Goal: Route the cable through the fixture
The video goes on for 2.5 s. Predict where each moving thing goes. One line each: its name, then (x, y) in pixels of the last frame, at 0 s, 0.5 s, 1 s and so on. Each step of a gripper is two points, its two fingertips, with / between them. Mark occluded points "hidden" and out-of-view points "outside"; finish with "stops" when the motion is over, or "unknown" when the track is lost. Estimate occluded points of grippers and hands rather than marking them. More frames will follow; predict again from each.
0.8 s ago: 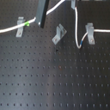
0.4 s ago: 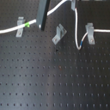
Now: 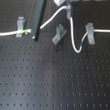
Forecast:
white cable: (71, 16) (64, 18) (63, 17) (61, 19) (58, 20) (56, 18)
robot gripper: (69, 19)/(72, 18) (63, 21)/(66, 19) (61, 21)/(64, 19) (60, 22)/(63, 21) (58, 24)/(60, 23) (56, 24)/(58, 23)

